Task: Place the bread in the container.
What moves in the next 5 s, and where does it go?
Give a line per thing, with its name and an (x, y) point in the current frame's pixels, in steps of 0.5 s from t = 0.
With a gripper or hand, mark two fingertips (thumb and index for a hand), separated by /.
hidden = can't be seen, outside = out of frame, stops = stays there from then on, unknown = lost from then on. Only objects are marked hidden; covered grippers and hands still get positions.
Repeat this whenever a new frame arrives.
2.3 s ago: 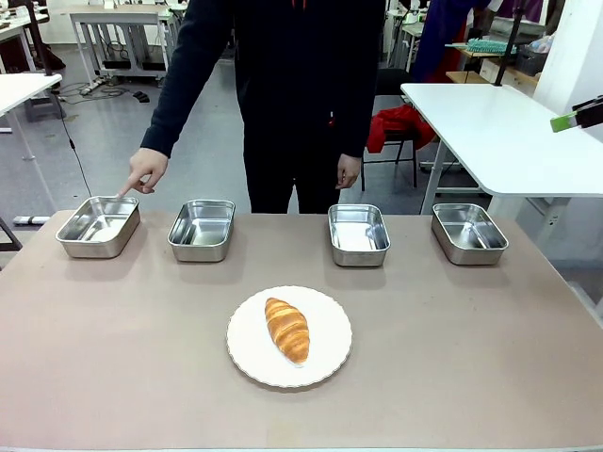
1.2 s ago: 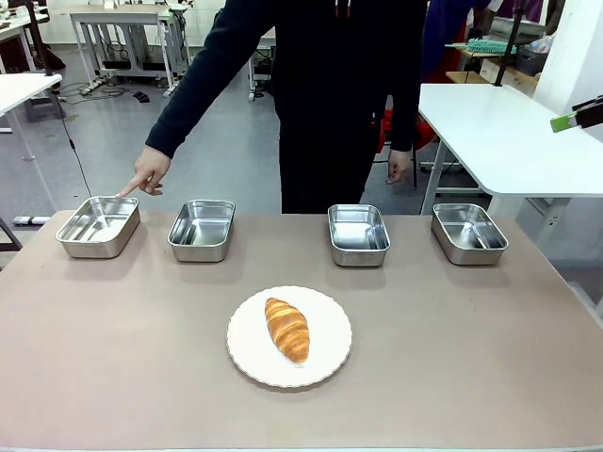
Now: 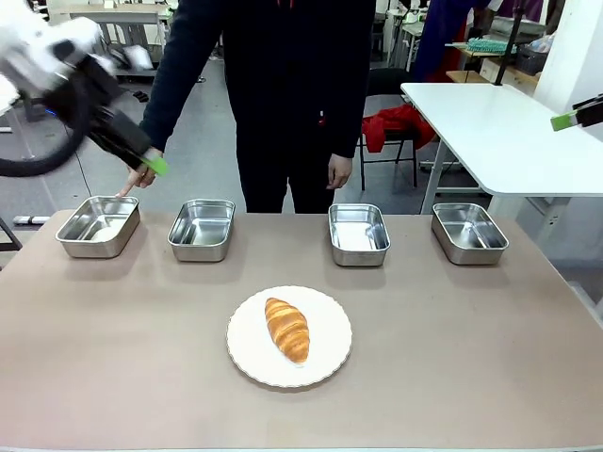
robot's left gripper: (163, 172)/(143, 167) (243, 234)/(208, 226) (251, 243)/(213, 235) (257, 247)/(217, 240) (300, 278)/(249, 282) (313, 305)/(262, 318) (310, 315)/(261, 330) (309, 318)/(261, 333) (311, 318)/(265, 332) (313, 322)/(269, 335) (307, 328)/(273, 338)

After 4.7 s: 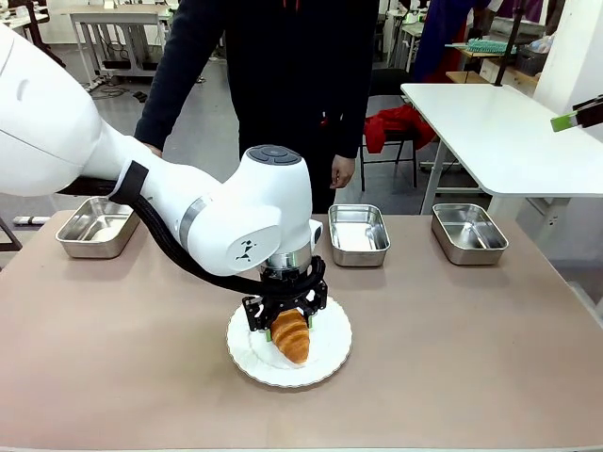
croissant: (288, 330) (290, 330) (291, 330) (292, 326) (256, 267) (186, 204) (137, 194) (127, 195) (101, 196) (96, 204) (96, 213)
robot's left gripper: (308, 327)/(271, 337) (306, 329)/(275, 338) (304, 329)/(277, 337) (302, 330)/(280, 336) (281, 263)/(258, 269) (196, 199)/(173, 204) (154, 193)/(133, 197) (153, 192)/(132, 196) (116, 195)/(99, 197) (110, 207)/(94, 208) (117, 209)/(84, 209)

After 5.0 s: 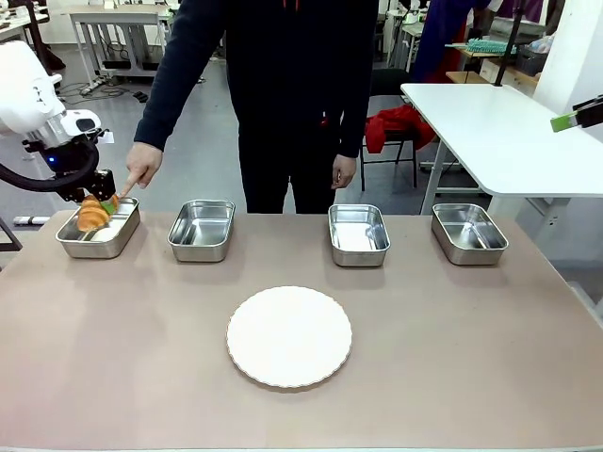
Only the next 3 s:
croissant: (96, 213) (97, 224) stops
hand on the left: (141, 186)/(121, 197) (141, 186)/(121, 196) (159, 187)/(142, 196) (189, 189)/(177, 197) (243, 181)/(237, 186) stops
robot's left gripper: (117, 209)/(84, 209) (118, 207)/(87, 207) (117, 209)/(83, 209) (117, 206)/(84, 206) (102, 179)/(61, 177) (79, 200)/(31, 199) (77, 232)/(29, 231)

